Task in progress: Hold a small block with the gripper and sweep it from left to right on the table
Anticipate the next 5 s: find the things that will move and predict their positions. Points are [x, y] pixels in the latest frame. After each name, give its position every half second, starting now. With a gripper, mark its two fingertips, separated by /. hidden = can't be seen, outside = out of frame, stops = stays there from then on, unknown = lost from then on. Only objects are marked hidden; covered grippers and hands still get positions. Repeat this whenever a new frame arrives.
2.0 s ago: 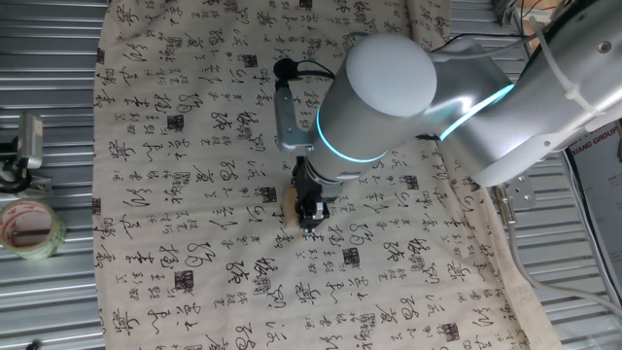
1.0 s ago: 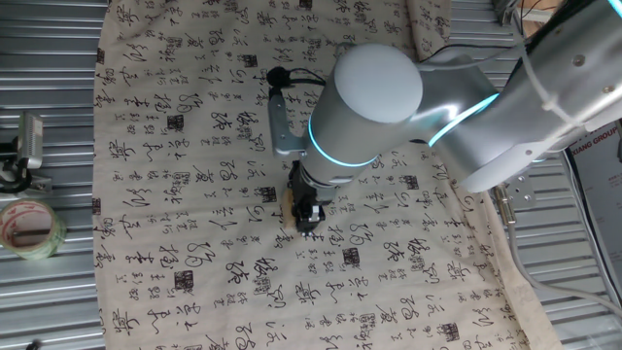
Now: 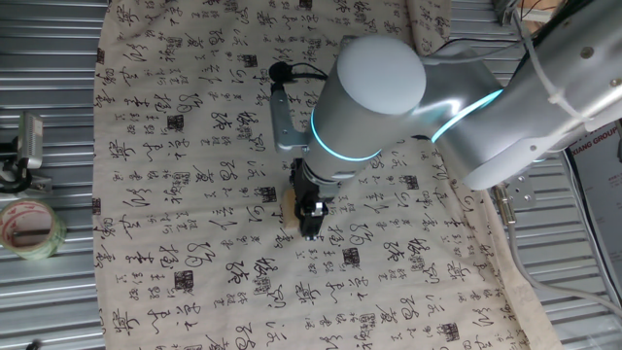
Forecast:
gripper: [301, 226]/[295, 187] [303, 229]/[296, 181] [303, 224]/[297, 185] [307, 222]/[301, 182] [312, 218]/[306, 178] stops

